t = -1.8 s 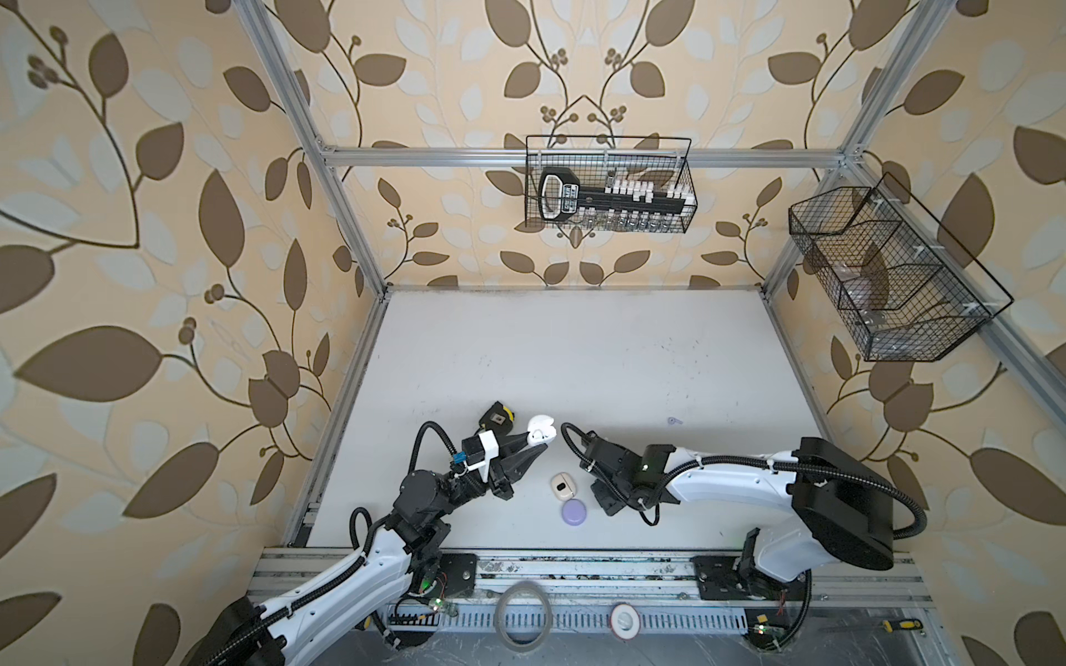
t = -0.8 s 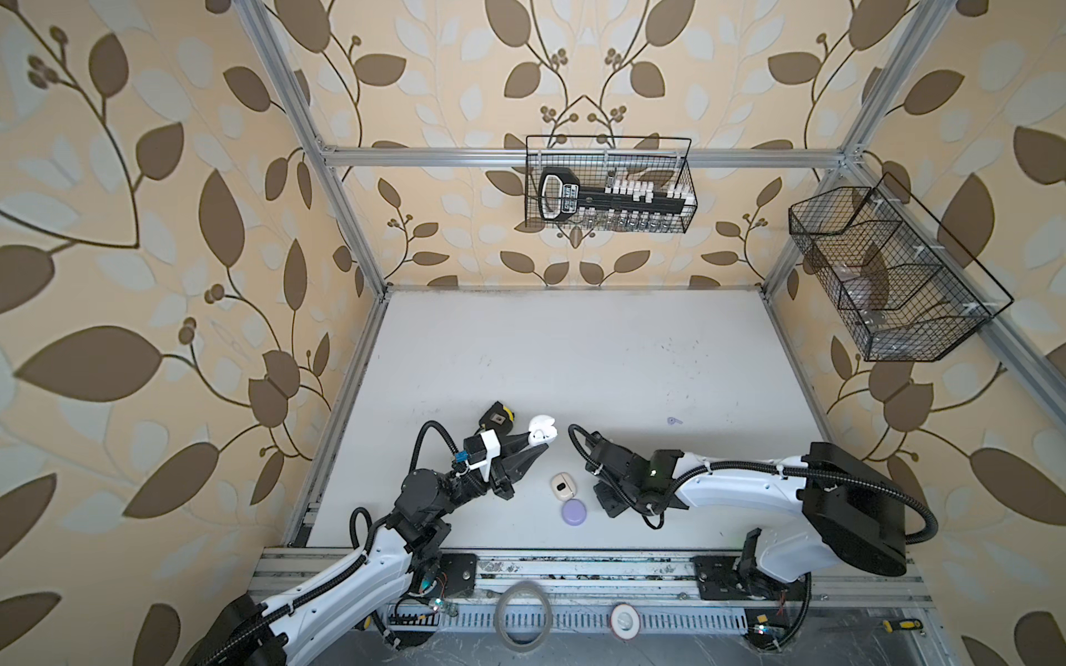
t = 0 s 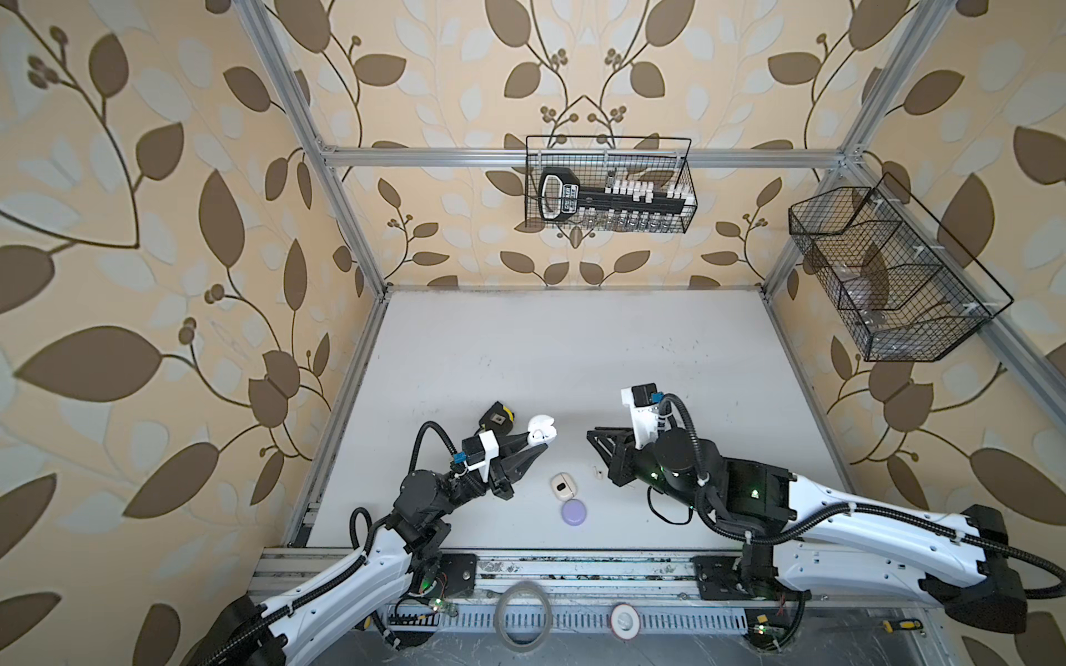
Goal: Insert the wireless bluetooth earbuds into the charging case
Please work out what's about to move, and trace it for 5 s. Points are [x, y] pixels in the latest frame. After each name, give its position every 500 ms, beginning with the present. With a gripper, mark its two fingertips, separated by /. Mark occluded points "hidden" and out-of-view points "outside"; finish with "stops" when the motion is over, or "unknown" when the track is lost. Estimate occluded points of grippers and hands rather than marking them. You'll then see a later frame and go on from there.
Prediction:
robot's right gripper: [590, 433]/[594, 432] [574, 425]/[577, 424] [560, 426]/[562, 426] [548, 423]/[551, 422] [543, 420]/[546, 420] [541, 424]/[544, 424] [541, 428]/[547, 428] [551, 429]/[563, 427] [595, 391]/[606, 390] [562, 442]/[568, 438] [559, 423]/[562, 421]

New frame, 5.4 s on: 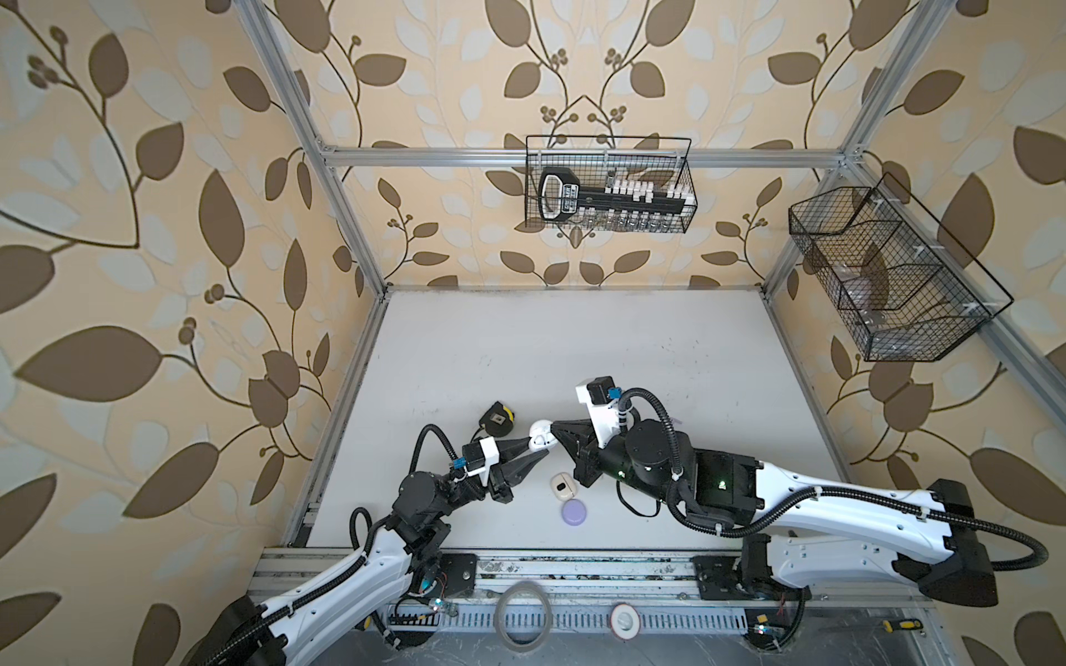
white round charging case: [543, 435] [546, 437] [547, 438] [547, 441] [551, 440] [551, 440] [548, 444] [551, 446] [551, 386] stops
robot's left gripper: [542, 440]/[546, 447] [543, 441]/[546, 448] [547, 444]/[550, 452] [546, 444]/[549, 452] [550, 445]/[552, 453] [551, 445]/[553, 453] [550, 447]/[552, 455] [551, 445]/[554, 453] [548, 386]/[553, 389] [548, 391]/[552, 390] [555, 399]/[559, 398]
robot's right gripper: [552, 428]/[554, 426] [575, 399]/[579, 397] [545, 422]/[552, 418] [549, 418]/[556, 412] [552, 415]/[558, 407] [552, 417]/[558, 413] [548, 423]/[553, 418] [549, 431]/[554, 425] [639, 391]/[652, 387] [652, 403]/[669, 403] [627, 413]/[649, 409]

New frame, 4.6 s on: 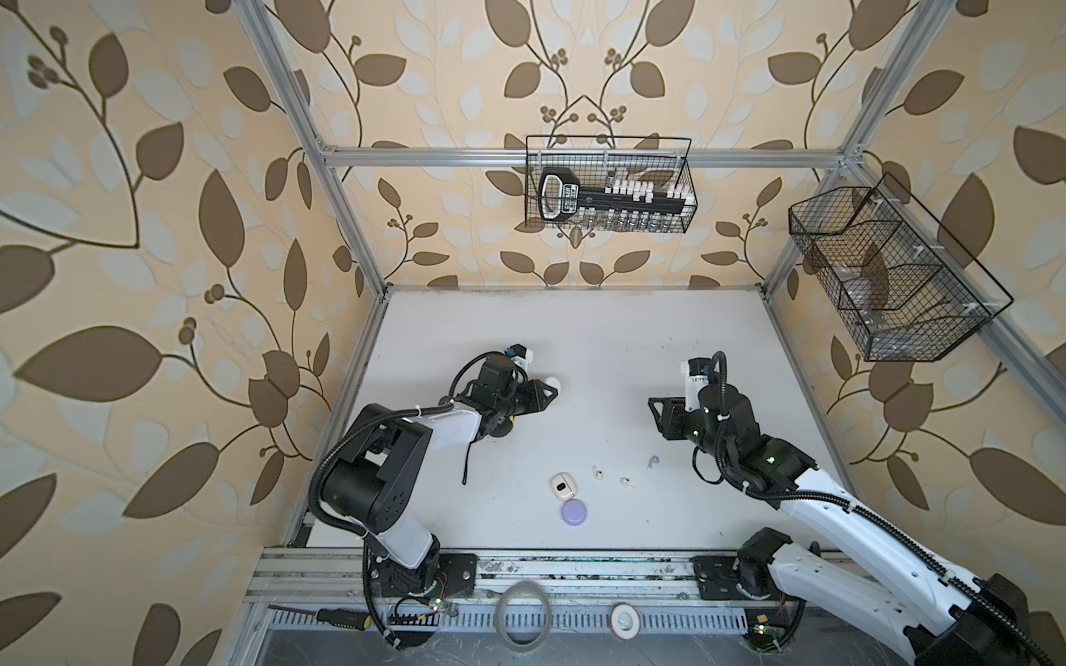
cream oval charging case: [563, 486] [563, 486] [563, 486] [563, 486] hidden hidden hidden hidden [590, 411] [601, 407] [603, 419]
robot's left gripper: [551, 393]/[555, 392] [555, 398]/[560, 397] [542, 398]/[565, 394] [502, 384]/[532, 383] [459, 388]/[496, 379] [458, 388]/[495, 379] [459, 389]/[496, 380] [462, 389]/[498, 381] [485, 381]/[514, 375] [551, 368]/[569, 370] [560, 406]/[574, 421]
robot's right gripper: [650, 401]/[667, 401] [626, 413]/[649, 409] [601, 429]/[634, 414] [570, 494]/[599, 461] [553, 501]/[577, 473] [556, 502]/[573, 481] [555, 502]/[572, 482] [554, 499]/[566, 484] [579, 429]/[594, 417] [594, 415]/[609, 399] [601, 428]/[614, 410]

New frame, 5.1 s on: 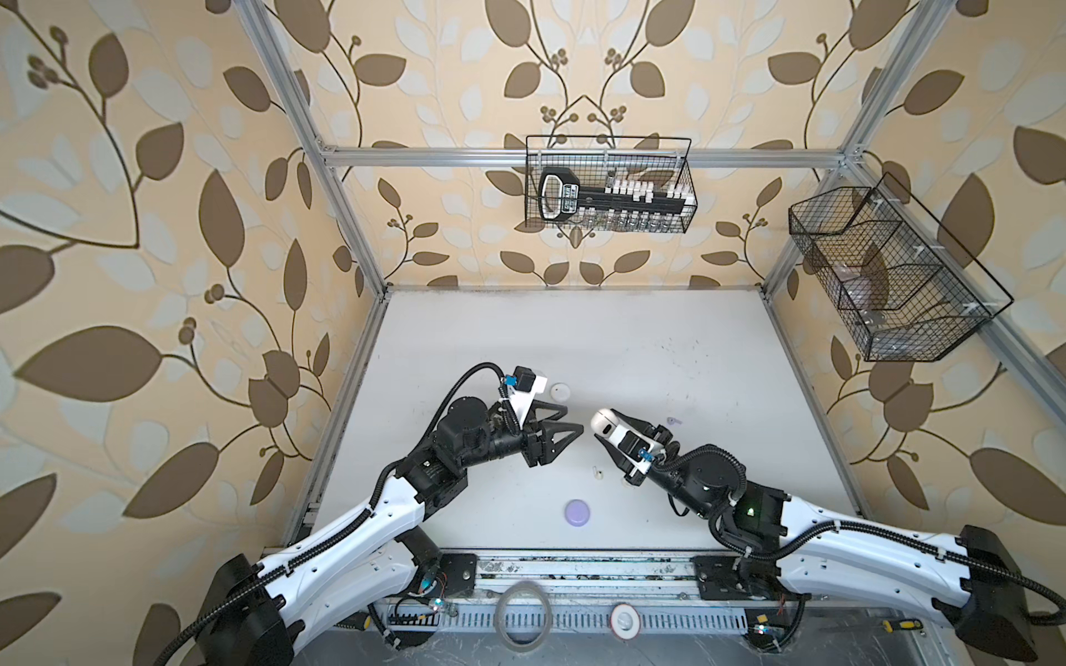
cream oval charging case: [603, 423] [602, 423] [598, 425] [597, 426] [594, 426] [590, 426] [581, 444] stops
robot's left gripper: [568, 412]/[581, 429] [585, 422]/[596, 441] [590, 424]/[599, 438] [592, 426]/[600, 439] [597, 430]/[602, 438] [594, 430]/[598, 436] [578, 447]/[580, 455] stops
robot's right gripper: [598, 433]/[610, 414] [596, 433]/[609, 414] [592, 437]/[604, 418] [591, 438]/[603, 420] [590, 440]/[601, 421] [585, 447]/[607, 413] [600, 441]/[620, 408] [587, 460]/[599, 429] [589, 457]/[596, 436] stops

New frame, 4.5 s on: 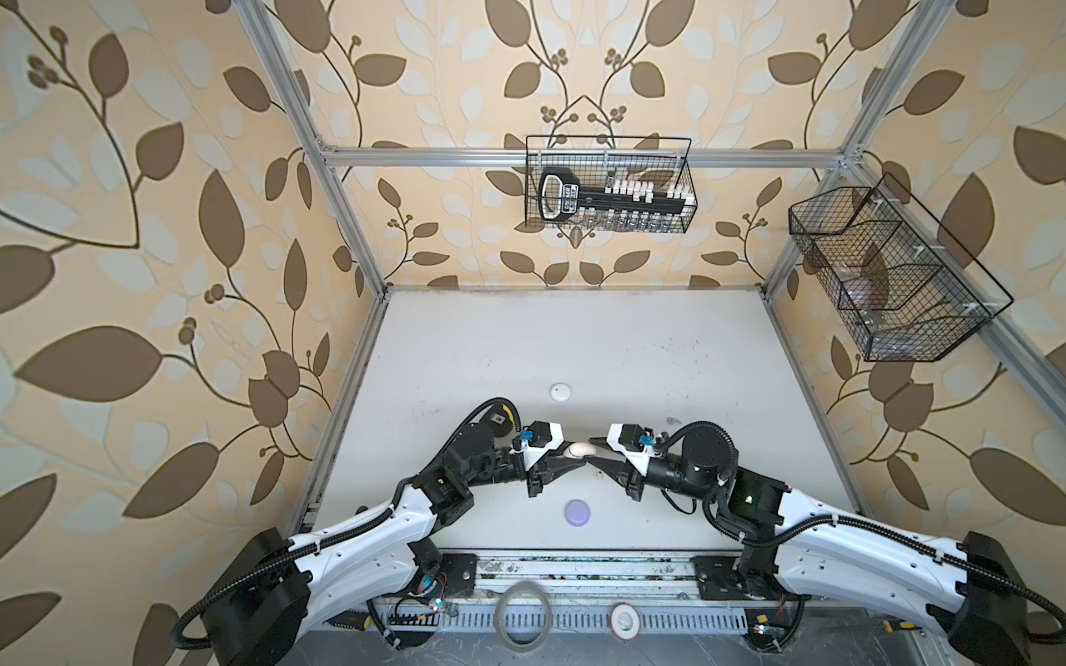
cream oval charging case: [580, 450] [581, 449] [582, 448] [576, 440] [560, 421] [538, 383] [543, 393] [532, 394] stops
robot's left gripper: [582, 451]/[584, 460] [582, 450]/[584, 459] [586, 459]/[587, 468] [580, 445]/[582, 453] [561, 422]/[564, 429] [542, 387]/[547, 391] [539, 399]/[544, 400] [533, 402]/[538, 404] stops
robot's right gripper: [586, 456]/[590, 441] [586, 452]/[590, 440] [587, 442]/[593, 430] [632, 390]/[646, 382] [609, 443]/[628, 435] [621, 478]/[640, 470] [622, 483]/[647, 474] [608, 485]/[631, 475] [612, 497]/[634, 486] stops

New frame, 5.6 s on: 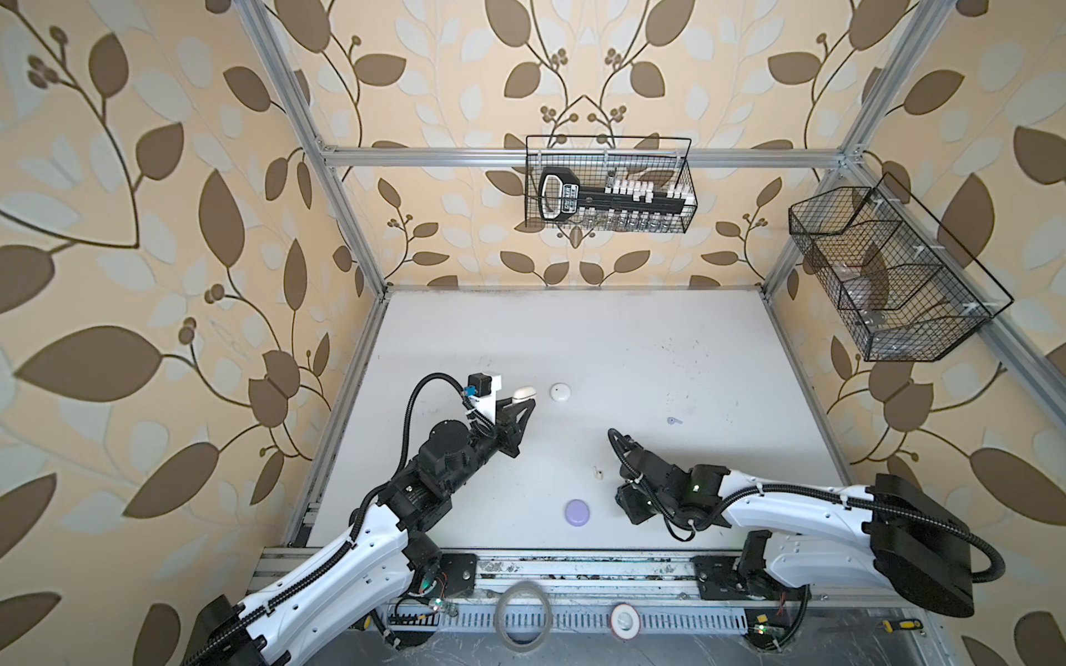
cream oval charging case: [523, 395] [524, 396] [525, 396] [525, 396] [525, 396] [525, 396] [525, 396] [535, 405] [554, 426] [559, 443] [555, 438]
robot's left gripper: [524, 399]/[531, 401] [526, 400]/[532, 403] [526, 400]/[532, 403] [526, 400]/[532, 403] [526, 400]/[532, 403] [526, 400]/[532, 403] [526, 400]/[532, 403] [529, 401]/[535, 404] [557, 428]/[561, 435] [562, 442]/[565, 451] [556, 436]/[560, 444]
robot's right gripper: [618, 499]/[633, 492] [620, 483]/[635, 476] [614, 486]/[627, 479] [617, 486]/[624, 482] [615, 488]/[624, 483] [616, 490]/[625, 485] [618, 490]/[624, 487] [616, 483]/[620, 482] [618, 429]/[620, 429] [582, 447]/[584, 445] [599, 439]/[601, 438]

